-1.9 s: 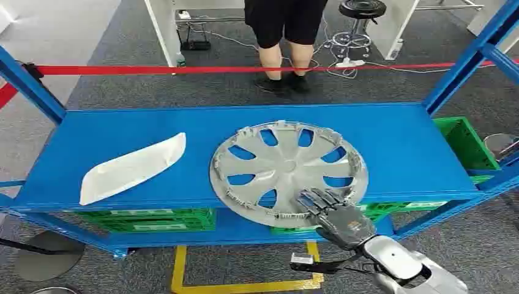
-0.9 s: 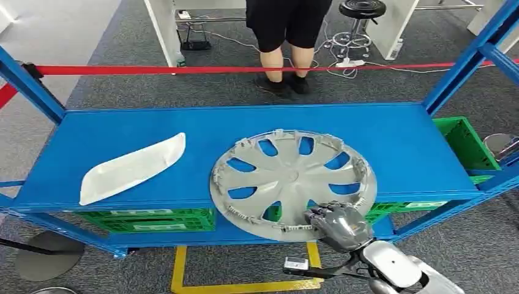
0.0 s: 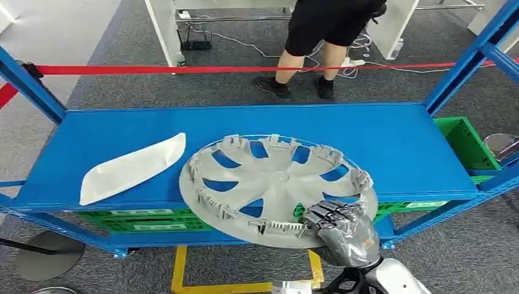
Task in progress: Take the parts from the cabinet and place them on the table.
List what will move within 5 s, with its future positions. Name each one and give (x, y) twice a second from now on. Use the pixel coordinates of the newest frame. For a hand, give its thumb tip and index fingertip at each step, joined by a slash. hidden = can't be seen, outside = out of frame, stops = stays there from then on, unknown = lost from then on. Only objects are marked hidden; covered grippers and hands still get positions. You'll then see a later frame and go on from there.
gray plastic hubcap: (278, 191) (271, 183) (270, 182) (269, 182) (276, 189) (285, 189) (302, 191) (311, 189) (319, 187) (327, 189) (333, 192)
five-fingered robot hand: (305, 236)/(301, 218) (313, 240)/(307, 219) (323, 240)/(320, 214) (333, 240)/(332, 208) (339, 247)/(338, 214) (345, 248)/(345, 215) (360, 252)/(361, 218) (369, 253)/(371, 220) (378, 255)/(380, 221) (382, 258)/(387, 223) (383, 261)/(393, 225)

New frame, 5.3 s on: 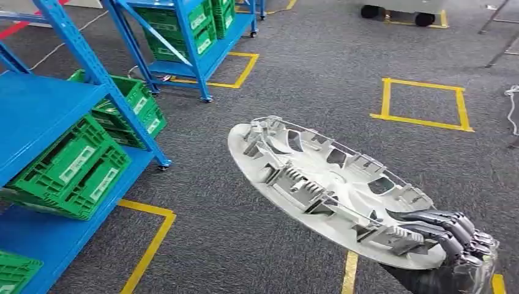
gray plastic hubcap: (337, 194) (349, 197) (362, 200) (366, 192) (359, 186) (372, 182) (395, 175) (406, 175) (417, 180) (423, 183) (423, 184)
five-fingered robot hand: (384, 263)/(396, 227) (395, 267)/(410, 231) (405, 271)/(424, 235) (403, 260)/(435, 229) (400, 258)/(423, 224) (412, 264)/(422, 226) (426, 262)/(434, 225) (440, 265)/(447, 229) (455, 272)/(462, 235) (462, 276)/(468, 239) (462, 275)/(469, 239)

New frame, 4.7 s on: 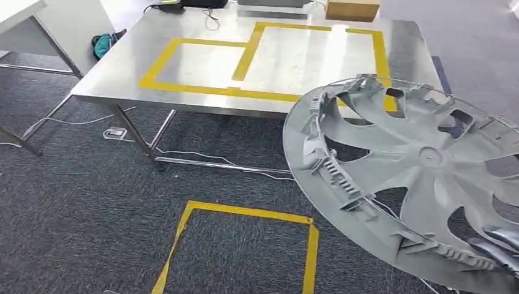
gray plastic hubcap: (423, 184) (424, 184) (398, 188) (388, 195) (380, 196) (384, 196) (391, 201) (391, 200) (392, 199) (462, 189) (446, 180)
five-fingered robot hand: (462, 277)/(469, 241) (462, 274)/(469, 237) (428, 262)/(429, 225) (417, 260)/(416, 224) (408, 257)/(409, 222) (402, 252)/(422, 219) (394, 238)/(428, 212) (395, 237)/(428, 212) (402, 238)/(427, 211) (466, 229)/(480, 218) (448, 220)/(450, 208)

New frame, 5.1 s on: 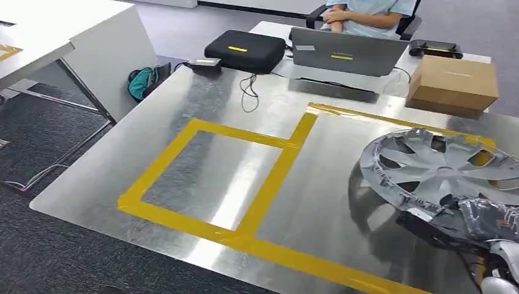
gray plastic hubcap: (443, 179) (391, 178) (379, 178) (377, 180) (370, 180) (356, 175) (349, 165) (336, 149) (347, 134) (375, 127) (424, 132)
five-fingered robot hand: (444, 218)/(444, 205) (374, 214)/(370, 200) (361, 214)/(356, 201) (362, 223)/(363, 190) (373, 232)/(379, 186) (399, 245)/(409, 189) (431, 264)/(442, 205) (427, 265)/(440, 209) (396, 254)/(413, 206) (382, 257)/(402, 217) (375, 259)/(395, 223)

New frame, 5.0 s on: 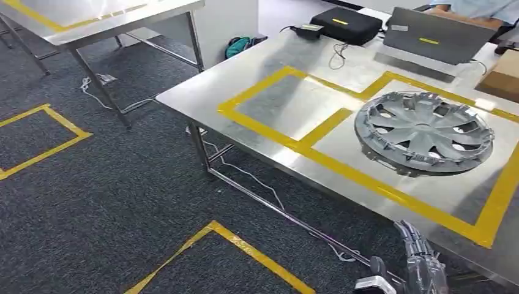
gray plastic hubcap: (424, 132) (461, 135) (516, 153) hidden hidden hidden hidden hidden hidden hidden hidden
five-fingered robot hand: (375, 259)/(395, 223) (371, 257)/(388, 212) (362, 248)/(372, 214) outside outside outside outside outside outside outside outside

